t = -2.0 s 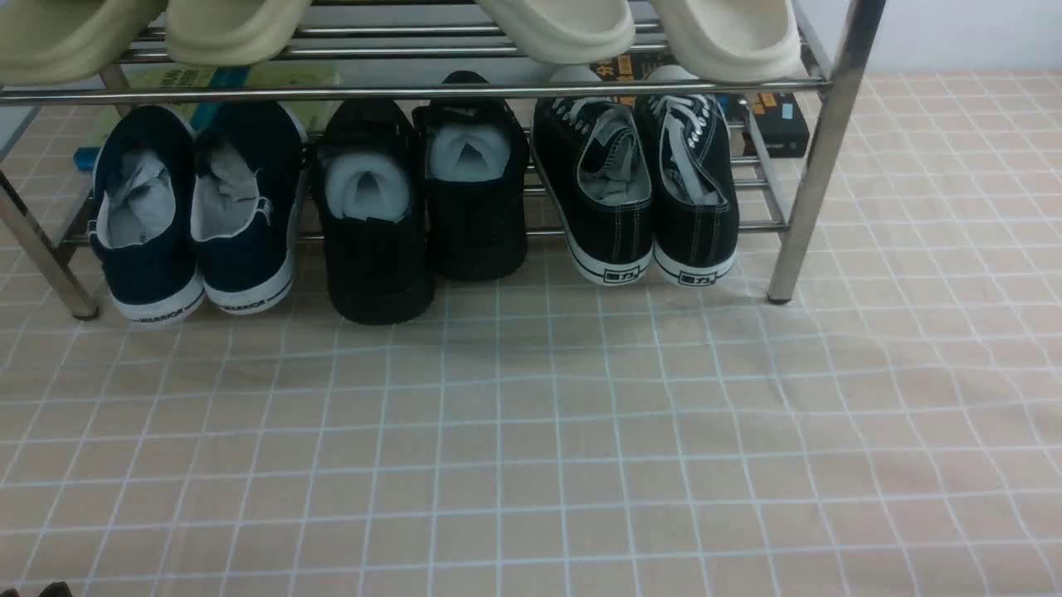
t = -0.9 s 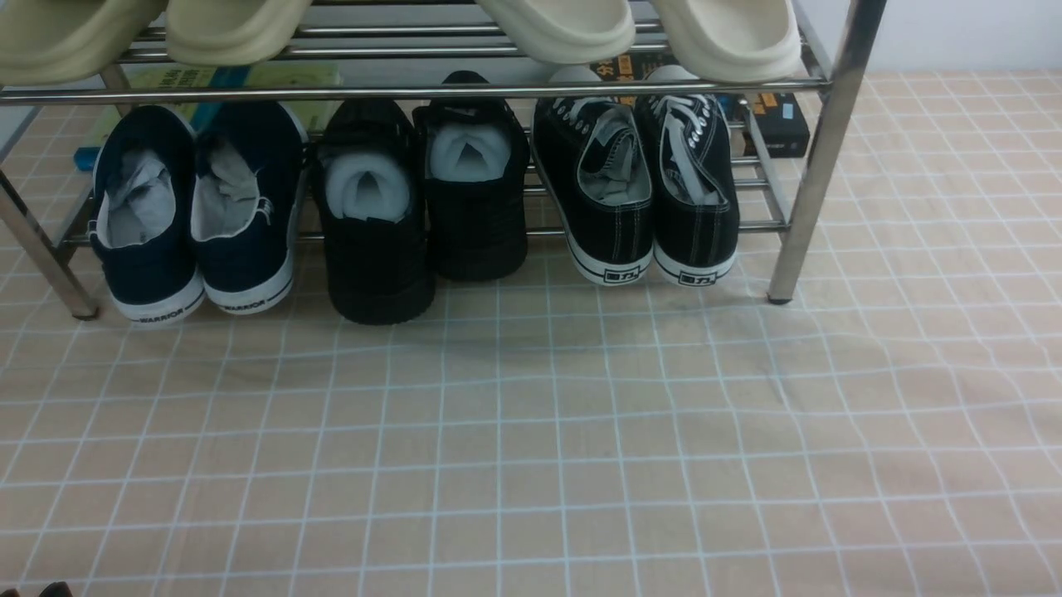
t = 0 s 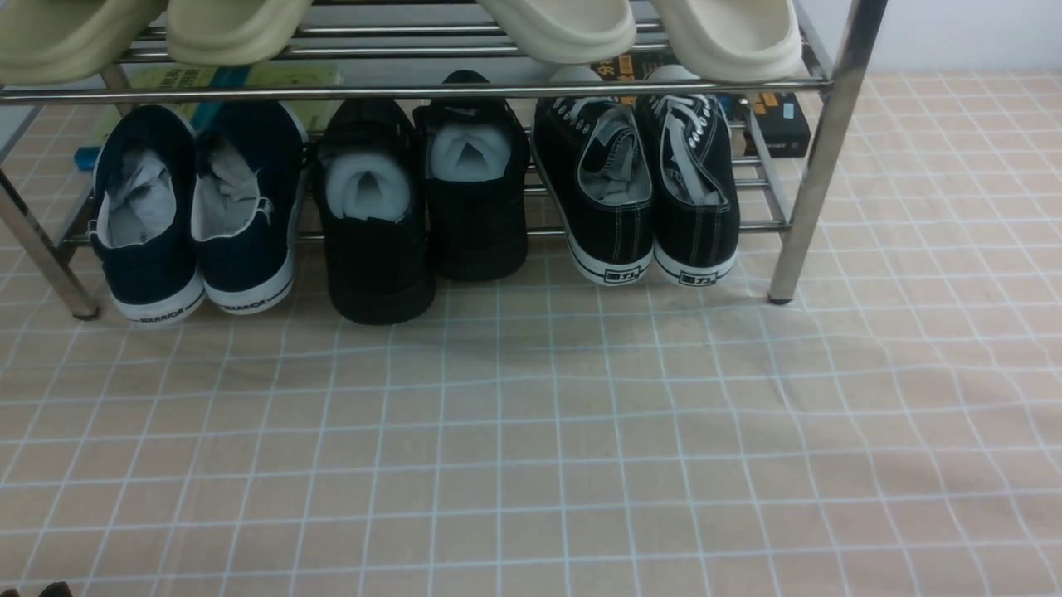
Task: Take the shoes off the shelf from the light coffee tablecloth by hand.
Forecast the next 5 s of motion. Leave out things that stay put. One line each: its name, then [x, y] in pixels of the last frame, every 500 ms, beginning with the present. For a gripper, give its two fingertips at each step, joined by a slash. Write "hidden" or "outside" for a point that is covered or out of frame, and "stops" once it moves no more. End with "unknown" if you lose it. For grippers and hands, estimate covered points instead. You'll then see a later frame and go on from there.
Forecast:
black lace-up canvas sneaker: [592, 177] [592, 177] [592, 177] [592, 177] [592, 177] [592, 184] [622, 242] [584, 355] [627, 376] [627, 353] [593, 393]
robot's right gripper: outside [958, 418]/[959, 418] [643, 390]/[645, 389] [555, 210]/[601, 187] [549, 220]/[593, 194] [577, 209]/[579, 208] [623, 207]/[626, 206] [591, 314]/[594, 311] [613, 355]/[617, 351] [604, 341]/[607, 338] [560, 392]/[577, 381]

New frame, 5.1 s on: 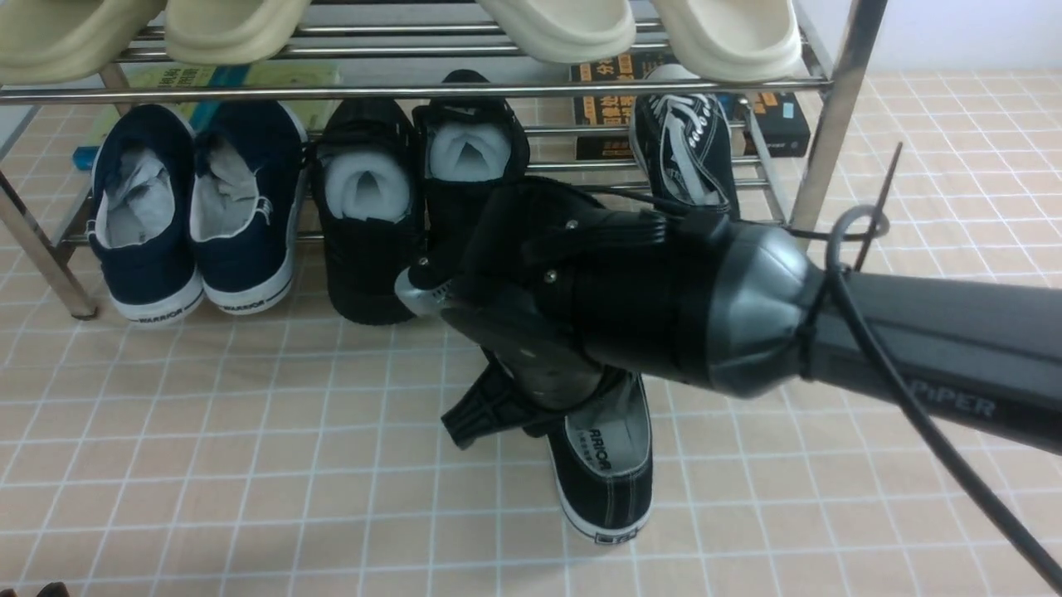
black lace-up canvas sneaker: [687, 177] [687, 177] [687, 177] [673, 181] [702, 231] [771, 315] [717, 330] [705, 368] [710, 386] stops
robot's right gripper: [547, 406]/[578, 387] [607, 229]/[608, 228] [652, 201]/[696, 184] [676, 216]/[678, 215] [688, 188]/[691, 187] [795, 365]/[798, 363] [703, 338]/[707, 336] [681, 439]/[695, 434] [673, 399]/[719, 385] [790, 282]/[814, 271] outside

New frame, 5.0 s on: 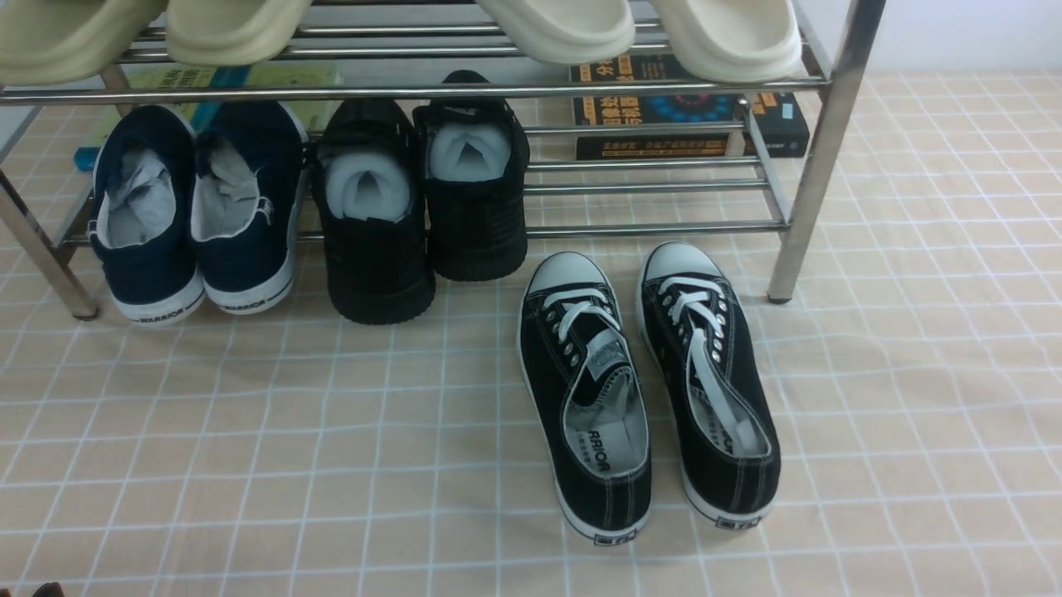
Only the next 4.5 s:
robot's right gripper: outside outside [1014, 511]/[1016, 510] outside outside outside outside stops

